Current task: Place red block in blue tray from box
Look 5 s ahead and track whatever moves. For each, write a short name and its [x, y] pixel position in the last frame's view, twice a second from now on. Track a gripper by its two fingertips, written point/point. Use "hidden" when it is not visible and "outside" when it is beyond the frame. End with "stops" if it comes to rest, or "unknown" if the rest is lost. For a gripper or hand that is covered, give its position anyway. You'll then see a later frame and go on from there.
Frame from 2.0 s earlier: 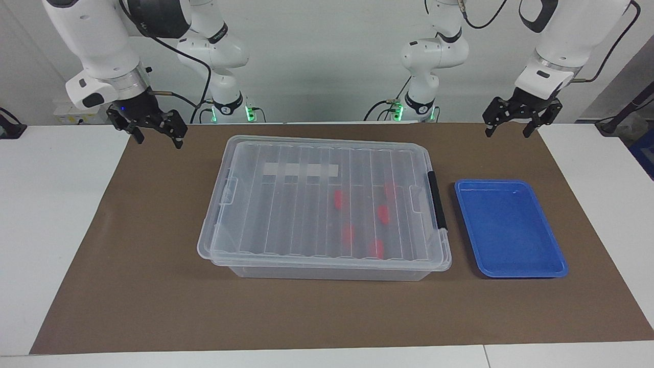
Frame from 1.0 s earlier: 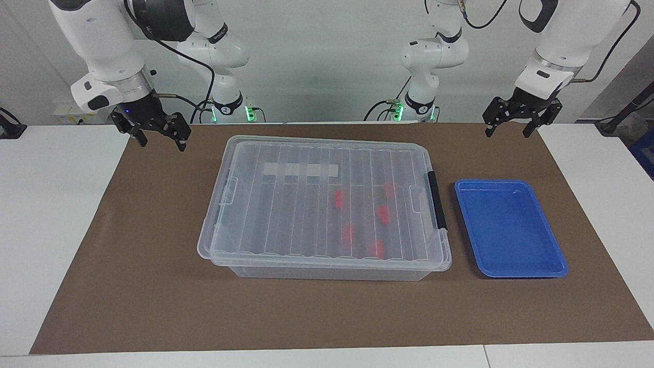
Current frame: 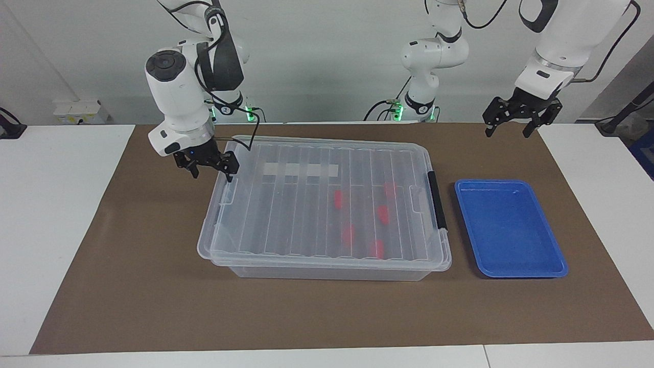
clear plastic lid: [324, 200] [324, 200] [301, 200] [279, 200] [254, 198] [238, 197] [232, 197] stops
red block: [383, 215] [383, 215] [383, 215] [383, 215] [383, 215] [383, 215] [383, 215] [383, 215] [383, 215] [386, 216] [395, 206]
robot's left gripper: [491, 134]/[526, 134] [491, 134]/[526, 134] [491, 134]/[526, 134] [490, 134]/[525, 134] [447, 145]/[476, 137] [389, 182]/[417, 172] [377, 205]/[403, 196] [372, 220]/[397, 212] [372, 219]/[397, 214] [381, 220]/[390, 217] [394, 201]/[404, 197]
robot's right gripper: [196, 176]/[228, 180] [198, 174]/[229, 177] [178, 176]/[210, 177] [154, 179]/[187, 179] [128, 177]/[162, 177] [109, 175]/[143, 174] [103, 175]/[138, 174] [115, 156]/[153, 159] [137, 136]/[173, 142] [137, 131]/[173, 137] [140, 131]/[175, 137]

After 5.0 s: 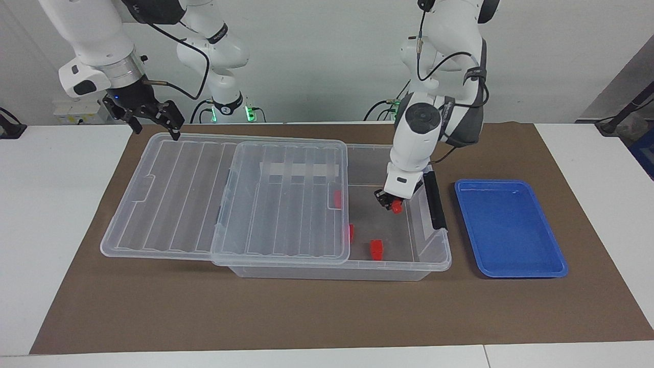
clear plastic lid: [232, 197] [232, 197] [232, 197] [232, 197] [232, 197] [234, 197] [244, 198] [272, 199] [310, 201] [326, 201] [327, 201]
red block: [395, 205] [444, 174] [497, 172] [519, 190] [511, 213] [504, 219] stops
robot's left gripper: [396, 199]/[406, 194] [438, 169]/[449, 166] [507, 176]/[519, 176] [516, 195]/[527, 196] [502, 218]/[513, 219] [497, 219]/[507, 220] [496, 221]/[506, 222] [494, 220]/[512, 221] [504, 183]/[535, 185] [487, 139]/[522, 141] [479, 131]/[514, 134]
robot's right gripper: [140, 131]/[175, 137] [140, 131]/[176, 137] [142, 136]/[175, 140] [139, 161]/[142, 161] [122, 177]/[123, 178] [123, 188]/[123, 188] [139, 190]/[139, 190] [174, 187]/[175, 187] [207, 185]/[207, 185] [215, 183]/[215, 183] [215, 183]/[216, 183]

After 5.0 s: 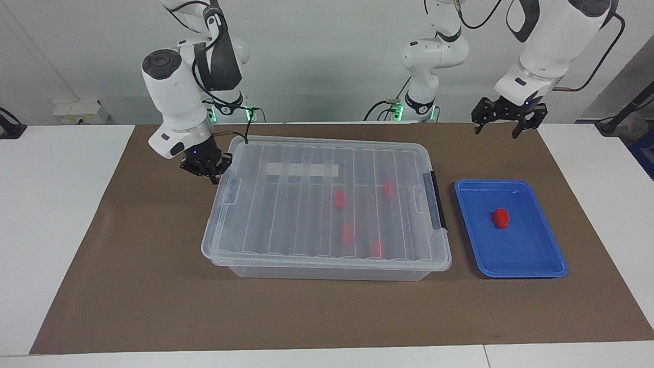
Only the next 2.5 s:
robot's right gripper: [215, 182]/[216, 182] [199, 169]/[204, 170] [149, 146]/[181, 150] [121, 136]/[156, 143] [128, 136]/[163, 143] [134, 134]/[169, 140]

